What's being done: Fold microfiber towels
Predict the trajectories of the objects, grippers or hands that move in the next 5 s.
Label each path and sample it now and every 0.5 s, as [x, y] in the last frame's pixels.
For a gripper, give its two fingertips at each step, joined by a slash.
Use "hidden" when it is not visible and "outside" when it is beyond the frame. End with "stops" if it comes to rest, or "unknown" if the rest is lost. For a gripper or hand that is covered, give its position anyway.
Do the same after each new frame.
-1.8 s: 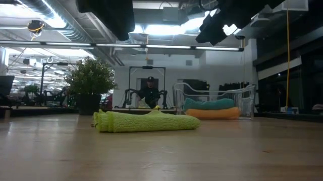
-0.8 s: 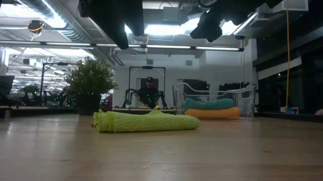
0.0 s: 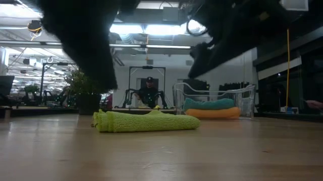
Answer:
lime green microfiber towel: [145, 122] [145, 122] [145, 122] [145, 122] [144, 122] [159, 116] [180, 103] [198, 89] [212, 83] [211, 101] [199, 113]
robot's left gripper: [107, 88]/[113, 89] [122, 102]/[127, 109] [122, 115]/[123, 123] [116, 130]/[117, 140] [116, 133]/[117, 137] [127, 127]/[127, 127] [155, 77]/[155, 77] [158, 55]/[158, 55] [173, 7]/[173, 7] [166, 54]/[166, 54] [152, 80]/[152, 80]
robot's right gripper: [210, 66]/[190, 78] [197, 108]/[178, 109] [196, 126]/[179, 122] [194, 137]/[179, 130] [188, 135]/[183, 133] [207, 124]/[207, 124] [247, 97]/[246, 99] [272, 81]/[271, 82] [271, 32]/[271, 34] [257, 76]/[257, 77] [228, 96]/[228, 96]

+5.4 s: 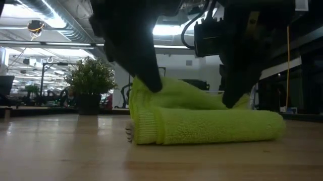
robot's left gripper: [155, 91]/[155, 91] [153, 123]/[153, 123] [152, 121]/[155, 124] [147, 83]/[151, 81] [177, 68]/[187, 60] [174, 70]/[185, 62] [143, 78]/[151, 73] [161, 78]/[171, 70] [163, 79]/[174, 71] [162, 78]/[173, 69] [159, 75]/[171, 64]
robot's right gripper: [226, 108]/[226, 109] [221, 110]/[221, 111] [221, 109]/[221, 113] [225, 111]/[226, 116] [221, 106]/[221, 111] [224, 64]/[223, 72] [249, 14]/[230, 27] [258, 76]/[225, 83] outside/[214, 48] [223, 54]/[190, 45] [217, 143]/[199, 107]

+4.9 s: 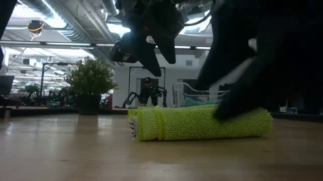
lime green microfiber towel: [200, 123] [200, 123] [200, 123] [189, 121] [187, 121] [187, 121] [186, 121] [185, 122] [184, 122] stops
robot's left gripper: [159, 75]/[171, 64] [161, 80]/[172, 71] [152, 115]/[162, 112] [146, 128]/[156, 126] [145, 129]/[154, 127] [141, 130]/[151, 128] [142, 129]/[148, 127] [149, 129]/[150, 129] [155, 128]/[155, 129] [154, 129]/[153, 130] [161, 129]/[161, 128]
robot's right gripper: [214, 121]/[198, 92] [210, 145]/[196, 106] [209, 144]/[198, 109] [195, 151]/[188, 118] [199, 158]/[193, 122] [198, 157]/[196, 123] [198, 153]/[200, 121] [198, 153]/[200, 121] [194, 159]/[194, 125] [190, 159]/[193, 128] [182, 155]/[185, 126]

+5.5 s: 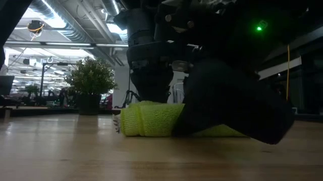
lime green microfiber towel: [183, 120] [200, 106] [216, 55] [208, 20] [214, 50] [218, 76] [212, 83] [207, 90] [203, 94] stops
robot's left gripper: [161, 129]/[161, 128] [156, 127]/[156, 126] [128, 67]/[127, 62] [132, 29]/[133, 23] [134, 33]/[135, 28] [136, 37]/[138, 33] [136, 39]/[139, 35] stops
robot's right gripper: [183, 152]/[185, 135] [191, 144]/[191, 143] [207, 52]/[206, 51] [214, 9]/[214, 9] [222, 59]/[222, 58] [214, 82]/[214, 82] [205, 93]/[205, 93] [201, 93]/[201, 93] [196, 96]/[196, 95] [198, 96]/[198, 96] [203, 98]/[200, 94]

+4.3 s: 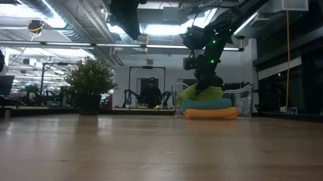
lime green microfiber towel: [200, 95] [203, 96] [204, 97] [202, 97] [205, 98] [207, 99] [209, 99] [211, 98] [212, 98] [215, 98] [221, 100]
clear plastic bin: [212, 102] [212, 102] [212, 102] [212, 102] [212, 102] [213, 102] [216, 102] [219, 102] [221, 102] stops
teal folded towel: [207, 105] [207, 105] [207, 105] [207, 105] [207, 105] [209, 106] [211, 106] [213, 105] [214, 105] [216, 105] [219, 106]
orange folded towel: [211, 113] [211, 113] [211, 113] [211, 113] [211, 114] [212, 114] [215, 114] [217, 114] [219, 114] stops
robot's right gripper: [196, 95]/[196, 95] [202, 99]/[200, 96] [207, 87]/[202, 87] [191, 80]/[191, 78] [207, 101]/[206, 99] [205, 102]/[203, 101] [208, 111]/[206, 111] [210, 116]/[209, 117] [209, 96]/[209, 98] [215, 92]/[215, 91] [231, 113]/[230, 112]

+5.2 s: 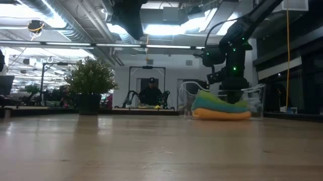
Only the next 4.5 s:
lime green microfiber towel: [222, 101] [218, 99] [219, 99] [219, 99] [220, 98] [218, 95] stops
robot's right gripper: [231, 112]/[231, 111] [211, 91]/[211, 93] [200, 95]/[201, 95] [201, 101]/[201, 101] [204, 99]/[204, 99] [201, 91]/[201, 91] [205, 92]/[205, 92] [205, 92]/[206, 92] [203, 80]/[205, 82] [208, 84]/[214, 87]

